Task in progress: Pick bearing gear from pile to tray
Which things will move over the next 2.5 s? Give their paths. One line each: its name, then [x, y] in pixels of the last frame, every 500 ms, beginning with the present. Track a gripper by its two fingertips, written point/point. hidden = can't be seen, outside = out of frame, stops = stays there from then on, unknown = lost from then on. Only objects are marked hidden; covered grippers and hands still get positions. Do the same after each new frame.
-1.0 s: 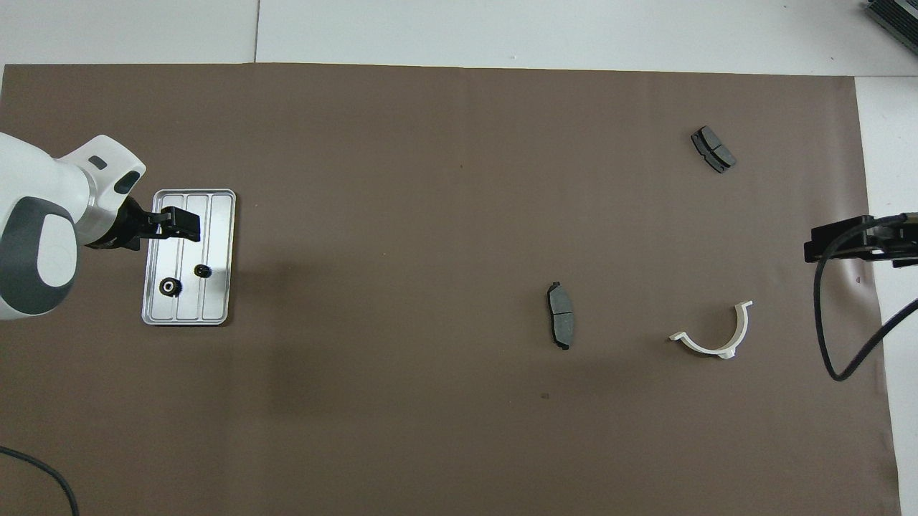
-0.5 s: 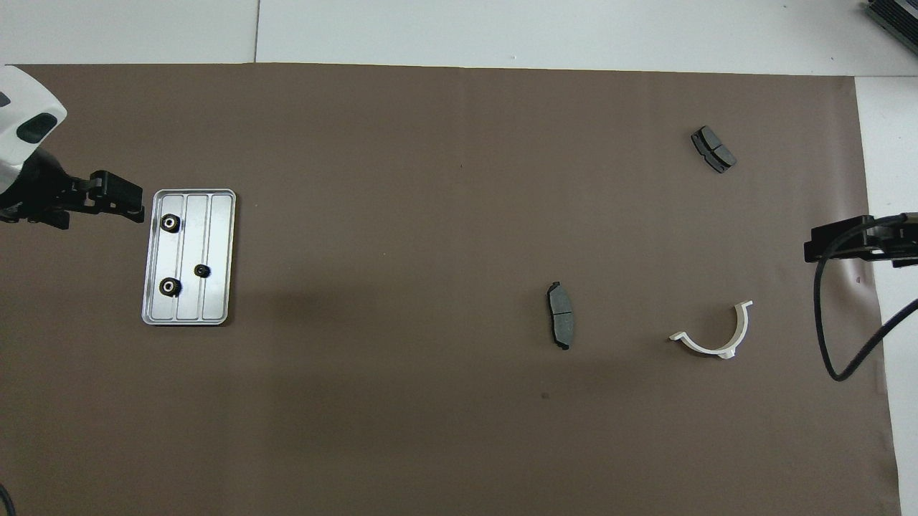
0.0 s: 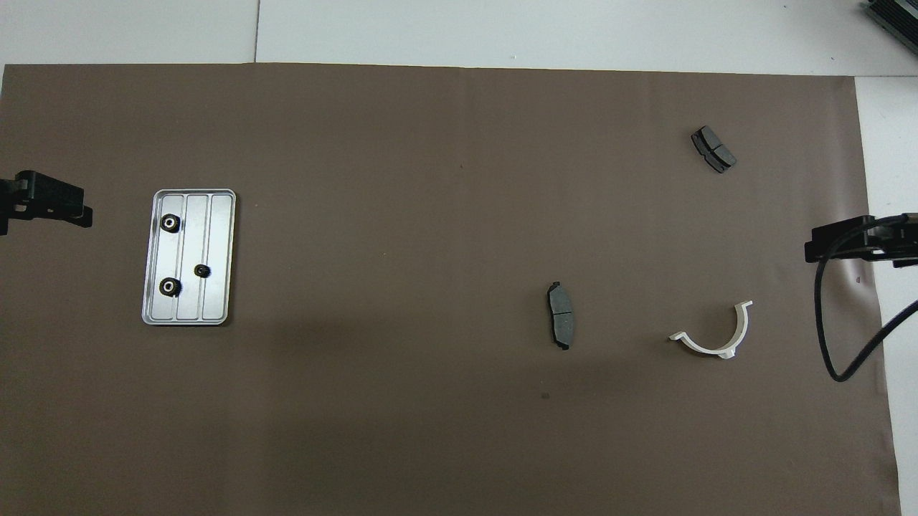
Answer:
robot's left gripper: [80, 217]/outside [71, 222]/outside [61, 234]/outside [62, 253]/outside [53, 253]/outside [55, 234]/outside

